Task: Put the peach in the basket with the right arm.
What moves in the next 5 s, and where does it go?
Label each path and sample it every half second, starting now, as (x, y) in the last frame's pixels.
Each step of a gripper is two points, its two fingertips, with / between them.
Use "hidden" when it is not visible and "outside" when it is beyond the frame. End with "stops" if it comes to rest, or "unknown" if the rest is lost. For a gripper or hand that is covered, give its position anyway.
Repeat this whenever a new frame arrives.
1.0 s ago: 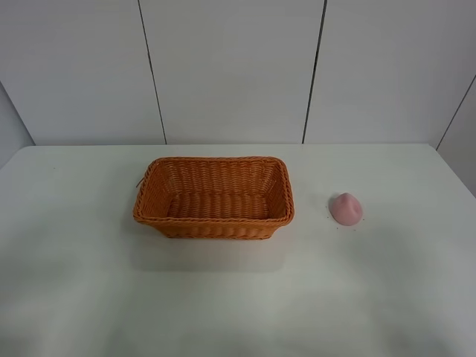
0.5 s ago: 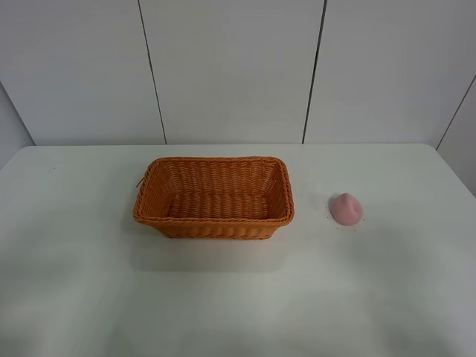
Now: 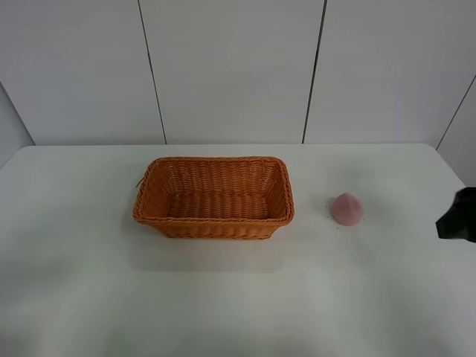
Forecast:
pink peach: (346, 209) (346, 209) (346, 209) (347, 209) (340, 201) (322, 178) (303, 155) (273, 155) (223, 194) (219, 205) (218, 209)
right gripper: (440, 237)/(475, 239) (371, 190)/(426, 191) (339, 192)/(386, 189) (332, 207)/(371, 204) (324, 207)/(355, 206) (310, 182)/(331, 183) (296, 156)/(307, 160) (268, 154)/(274, 160) (217, 193)/(223, 198) (205, 212)/(233, 199) (187, 171)/(229, 152)

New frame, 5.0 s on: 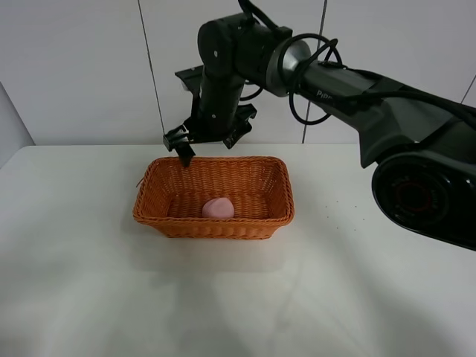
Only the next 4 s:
right gripper: (186, 167)/(228, 148) (212, 141)/(256, 126) (297, 120)/(340, 114) (360, 144)/(399, 143) (401, 195)/(434, 195) (442, 246)/(469, 247) outside outside outside

